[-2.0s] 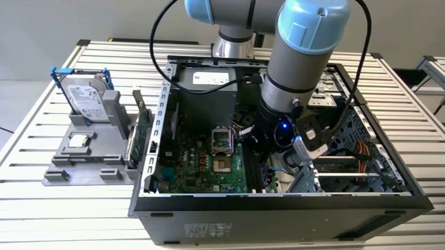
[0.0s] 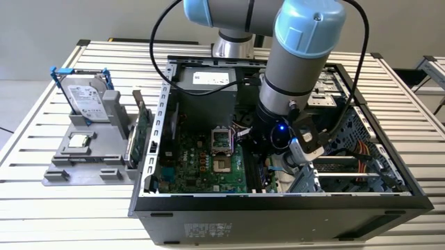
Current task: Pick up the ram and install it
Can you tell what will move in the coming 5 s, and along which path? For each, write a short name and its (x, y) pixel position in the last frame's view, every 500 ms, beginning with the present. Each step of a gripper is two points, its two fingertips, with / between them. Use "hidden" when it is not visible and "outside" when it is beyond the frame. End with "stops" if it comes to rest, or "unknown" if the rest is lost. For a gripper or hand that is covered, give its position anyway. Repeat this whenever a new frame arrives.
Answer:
gripper: (260, 161)/(260, 161) (260, 161)/(260, 161) (260, 161)/(260, 161) (280, 158)/(242, 157) (280, 158)/(242, 157) (282, 155)/(243, 154) (283, 152)/(244, 152) (285, 148)/(245, 147) (286, 147)/(245, 146) (264, 150)/(264, 150) (264, 150)/(264, 150)

